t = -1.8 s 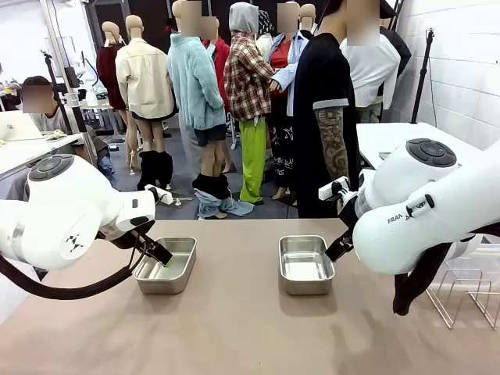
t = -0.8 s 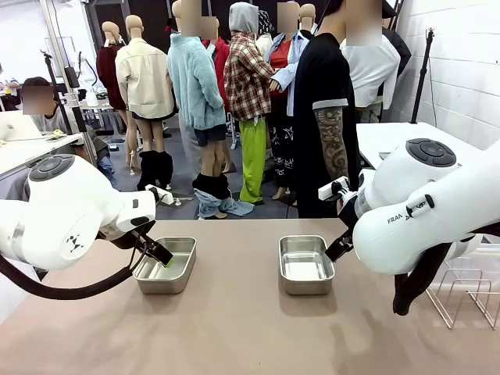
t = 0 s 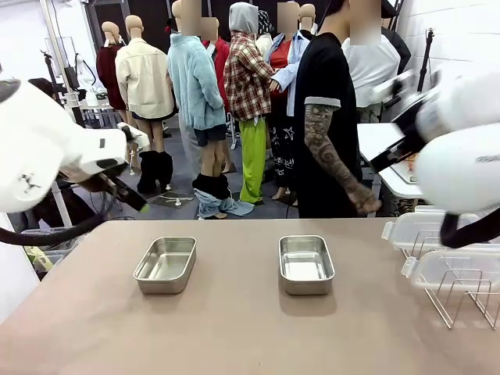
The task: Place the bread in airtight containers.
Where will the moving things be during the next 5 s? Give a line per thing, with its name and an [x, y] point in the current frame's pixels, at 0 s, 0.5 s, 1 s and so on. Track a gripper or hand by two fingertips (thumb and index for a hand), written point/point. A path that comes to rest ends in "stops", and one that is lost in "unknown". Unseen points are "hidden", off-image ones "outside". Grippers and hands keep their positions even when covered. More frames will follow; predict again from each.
metal baking tray: [432, 167] [432, 167] [425, 163] [395, 156] [328, 170] [293, 175] [258, 180] [236, 185] [236, 185] [238, 184] [240, 183]
metal tongs: [437, 175] [437, 175] [429, 170] [391, 162] [295, 167] [260, 173] [224, 178] [203, 182] [203, 182] [205, 181] [207, 180]
croissant: [418, 163] [418, 163] [412, 159] [390, 149] [319, 165] [285, 170] [252, 176] [232, 180] [233, 180] [235, 179] [236, 178]
croissant: [414, 155] [414, 155] [411, 151] [399, 143] [350, 158] [320, 165] [290, 173] [272, 178] [273, 179] [276, 178] [278, 177]
hand on the left: [380, 205]/[374, 212] [451, 175]/[445, 184] [444, 162]/[439, 178] [392, 149]/[381, 168] [279, 157]/[276, 177] [240, 163]/[238, 180] [202, 170]/[201, 183] [178, 174]/[178, 185] [178, 174]/[177, 185] [181, 173]/[180, 184] [184, 172]/[182, 184]
hand on the right: outside [408, 139]/[405, 145] [409, 134]/[406, 143] [411, 124]/[408, 139] [372, 139]/[373, 155] [344, 148]/[345, 165] [316, 157]/[317, 175] [300, 163]/[300, 182] [302, 165]/[302, 184] [306, 167]/[304, 185] [307, 168]/[306, 185]
robot's left gripper: [148, 211]/[124, 194] [92, 208]/[64, 193] [65, 214]/[35, 203] [65, 213]/[36, 202] [65, 213]/[36, 202] [65, 213]/[36, 202] [65, 213]/[36, 202] [65, 213]/[36, 201] [65, 213]/[36, 201] [65, 213]/[36, 201] [82, 211]/[52, 199]
robot's right gripper: [405, 150]/[372, 169] outside outside outside outside outside outside outside outside outside outside

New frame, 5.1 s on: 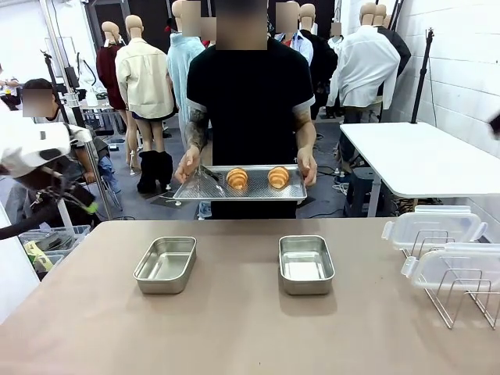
steel container: [306, 265] [306, 265] [306, 265] [306, 265] [306, 265] [306, 265] [306, 265] [309, 263] [318, 265] stops
robot's left gripper: [94, 210]/[65, 198] [121, 217]/[90, 211] [122, 214]/[92, 206] [144, 234]/[113, 230] [155, 257]/[125, 254] [163, 263]/[135, 260] [163, 264]/[137, 262] [158, 265]/[144, 264] [152, 264]/[151, 263] stops
robot's right gripper: outside/[491, 135] [411, 169]/[377, 179] [411, 169]/[376, 179] [361, 208]/[329, 215] [350, 229]/[319, 233] [347, 247]/[317, 250] [346, 252]/[317, 255] [337, 254]/[323, 256] [331, 255]/[330, 255] stops

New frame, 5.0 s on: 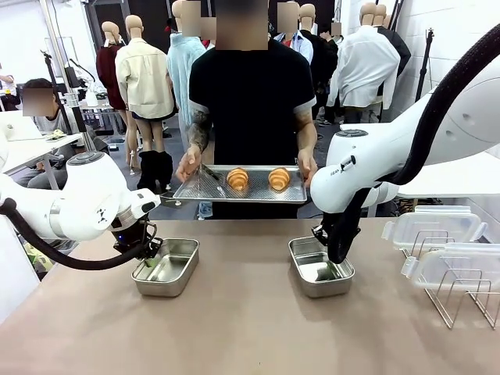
steel container: [166, 267] [166, 264] [159, 230] [161, 221] stops
steel container: [321, 266] [321, 266] [327, 222] [331, 214] stops
metal baking tray: [241, 184] [240, 185] [239, 185] [238, 181] [237, 182] [238, 188] [243, 190] [249, 190] [254, 192] [259, 193] [256, 189]
metal tongs: [209, 180] [208, 181] [207, 181] [205, 178] [203, 178] [219, 165] [235, 155] [249, 148] [293, 167] [302, 172] [256, 166]
croissant: [237, 179] [237, 180] [236, 180] [235, 176] [235, 177] [233, 184] [247, 173] [265, 157] [315, 189] [327, 210] [327, 213]
croissant: [279, 179] [278, 180] [277, 179] [276, 175] [276, 176] [275, 182] [278, 182] [283, 181] [290, 180] [295, 181] [291, 179]
hand on the left: [185, 172]/[183, 183] [185, 171]/[182, 184] [190, 164]/[182, 183] [200, 162]/[181, 178] [207, 167]/[190, 175] [222, 157]/[209, 161] [233, 146]/[221, 152] [242, 136]/[231, 146] [284, 150]/[270, 164] [293, 153]/[278, 167] [251, 154]/[239, 168]
hand on the right: [308, 170]/[307, 186] [307, 170]/[306, 187] [305, 170]/[305, 187] [300, 173]/[305, 183] [299, 179]/[305, 185] [298, 185]/[305, 188] [301, 184]/[308, 186] [305, 181]/[312, 184] [314, 177]/[321, 180] [320, 175]/[326, 178] [315, 176]/[322, 179]
robot's left gripper: [153, 265]/[151, 265] [153, 262]/[151, 262] [145, 231]/[143, 231] [145, 217]/[143, 217] stops
robot's right gripper: [332, 256]/[330, 256] [332, 255]/[331, 255] [341, 218]/[340, 218] [350, 208]/[349, 207] stops

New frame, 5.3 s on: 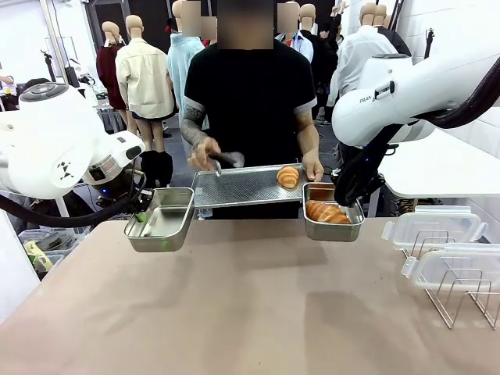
steel container: [332, 212] [332, 212] [332, 212] [332, 213] [328, 225] [321, 248] [322, 255] stops
metal baking tray: [253, 186] [242, 182] [237, 181] [237, 182] [240, 181] stops
metal tongs: [221, 161] [207, 178] [202, 179] [202, 179] [205, 178] stops
croissant: [327, 213] [327, 213] [327, 213] [327, 214] [323, 227] [318, 250] [319, 258] stops
croissant: [287, 177] [277, 175] [270, 175] [271, 175] [274, 174] [278, 175] stops
hand on the left: [220, 155]/[209, 169] [209, 169]/[193, 177] [207, 170]/[188, 177] [208, 170]/[189, 177] [211, 169]/[193, 177] stops
hand on the right: [311, 177]/[318, 180] [299, 178]/[305, 182] [293, 177]/[299, 182] [294, 178]/[300, 183] [297, 177]/[303, 183] [301, 178]/[307, 183] [302, 179]/[308, 184] [302, 180]/[308, 185] stops
robot's right gripper: [349, 206]/[348, 206] [349, 206]/[348, 206] [349, 206]/[348, 206] [349, 206]/[348, 206] [345, 219]/[344, 219] [336, 243]/[335, 243] [337, 248]/[336, 248] [343, 246]/[330, 246] [353, 233]/[324, 234] [387, 198]/[352, 203] [452, 185]/[414, 195]

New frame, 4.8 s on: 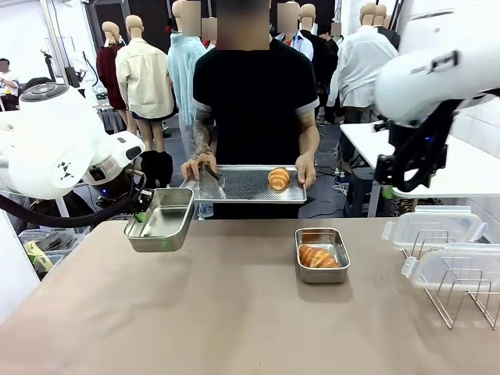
metal baking tray: [243, 184] [242, 183] [239, 182] [235, 189] [234, 190] [241, 184] [246, 182] [249, 183] [251, 182] [240, 180] [234, 180]
metal tongs: [208, 179] [208, 178] [214, 171] [249, 154] [246, 165] [197, 147] [175, 147] [171, 158] [181, 149] [204, 174] [200, 177]
croissant: [279, 178] [278, 177] [275, 176] [270, 181] [255, 179] [200, 162] [174, 172] [168, 201] [161, 223] stops
hand on the left: [215, 170]/[197, 177] [214, 170]/[196, 177] [219, 162]/[203, 171] [245, 146]/[234, 156] [243, 150]/[230, 159] [202, 135]/[185, 141] [183, 137]/[164, 142] [180, 149]/[158, 156] [190, 139]/[166, 147] [209, 165]/[191, 172] [206, 168]/[187, 175]
hand on the right: [302, 181]/[307, 187] [301, 180]/[306, 187] [299, 179]/[304, 185] [293, 184]/[298, 189] [290, 184]/[295, 190] [298, 179]/[304, 185] [303, 177]/[308, 183] [305, 177]/[310, 182] [307, 177]/[312, 181] [298, 176]/[305, 181] [293, 177]/[299, 182]
robot's right gripper: [424, 188]/[387, 197] [492, 186]/[453, 193] stops

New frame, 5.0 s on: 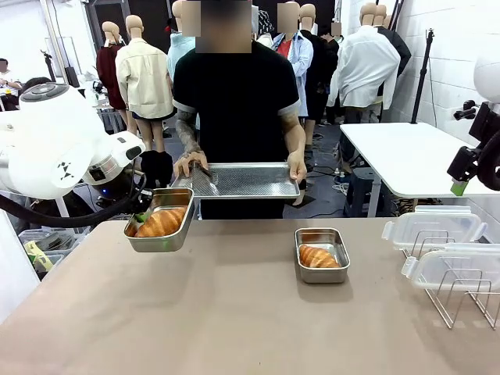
steel container: [160, 220] [160, 220] [160, 220] [157, 223] [145, 239] [135, 255] [136, 266] stops
metal baking tray: [234, 180] [236, 180] [238, 179] stops
metal tongs: [200, 177] [202, 176] [203, 175] [211, 175] stops
croissant: [161, 223] [161, 223] [161, 223] [158, 226] [145, 241] [135, 258] [136, 267] stops
hand on the left: [206, 168]/[187, 175] [208, 167]/[188, 175] [209, 167]/[190, 174] [216, 166]/[197, 174] [219, 164]/[199, 173] [219, 165]/[198, 172] [216, 162]/[191, 170] [210, 160]/[189, 171] [205, 159]/[187, 172] stops
hand on the right: [293, 177]/[299, 182] [294, 176]/[301, 181] [296, 175]/[302, 181] [303, 173]/[308, 179] stops
robot's left gripper: [144, 219]/[142, 219] [144, 219]/[142, 219] [144, 219]/[142, 219] [144, 219]/[142, 220] [126, 237]/[125, 237] [119, 254]/[117, 254] [120, 264]/[118, 265] [130, 251]/[114, 252] [114, 207]/[82, 207] [54, 201]/[15, 204] [33, 218]/outside

